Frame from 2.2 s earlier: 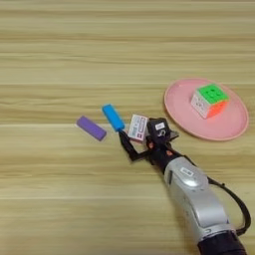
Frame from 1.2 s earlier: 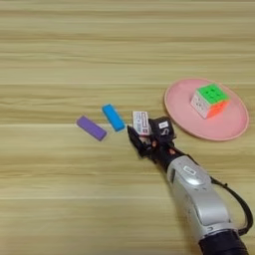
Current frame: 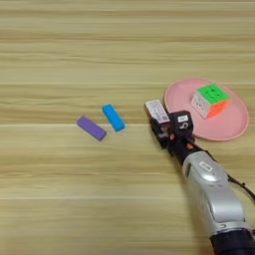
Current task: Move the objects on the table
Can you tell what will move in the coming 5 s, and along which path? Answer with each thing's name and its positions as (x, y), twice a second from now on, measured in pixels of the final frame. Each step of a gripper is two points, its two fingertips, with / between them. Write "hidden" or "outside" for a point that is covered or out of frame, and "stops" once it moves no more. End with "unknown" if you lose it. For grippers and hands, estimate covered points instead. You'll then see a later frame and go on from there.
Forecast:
small white and red box: (157, 112) (169, 98) (197, 87) (215, 87) (219, 88) stops
black robot gripper: (151, 118)/(168, 113) (162, 104)/(179, 99) (190, 92)/(208, 88) (207, 91)/(226, 88) (210, 91)/(231, 89) (202, 90)/(234, 87) (198, 88)/(237, 87) (192, 86)/(231, 84) (164, 82)/(203, 74) (140, 99)/(175, 86) (115, 115)/(146, 99)

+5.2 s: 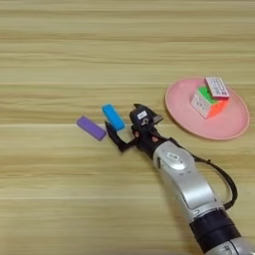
blue rectangular block: (113, 118) (113, 118) (114, 117) (117, 117) (121, 117) (129, 119) (140, 123) (141, 123) (143, 122) stops
black robot gripper: (106, 121)/(135, 104) (105, 122)/(133, 105) (106, 120)/(131, 106) (111, 118)/(129, 109) (116, 119)/(129, 112) (124, 121)/(135, 116) (134, 125)/(146, 120) (134, 124)/(147, 120) (132, 123)/(152, 118) (125, 126)/(156, 118) (123, 124)/(157, 115)

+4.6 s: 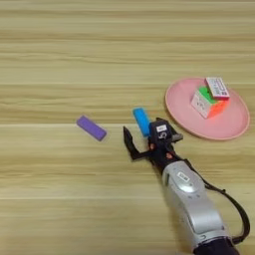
purple rectangular block: (91, 128) (91, 128) (91, 128) (91, 128) (91, 128) (91, 128) (91, 128) (91, 128) (92, 127) (94, 126) (112, 124)
black robot gripper: (124, 126)/(157, 118) (123, 123)/(157, 114) (105, 120)/(137, 106) (88, 129)/(119, 109) (80, 141)/(108, 119) (79, 139)/(107, 117) (78, 137)/(105, 116) (76, 135)/(103, 114) (82, 132)/(101, 118) (89, 129)/(99, 122) (107, 126)/(118, 120)

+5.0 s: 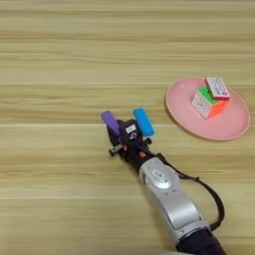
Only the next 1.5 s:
purple rectangular block: (112, 124) (116, 125) stops
black robot gripper: (107, 126)/(118, 120) (111, 127)/(122, 122) (111, 128)/(124, 122) (109, 129)/(126, 122)

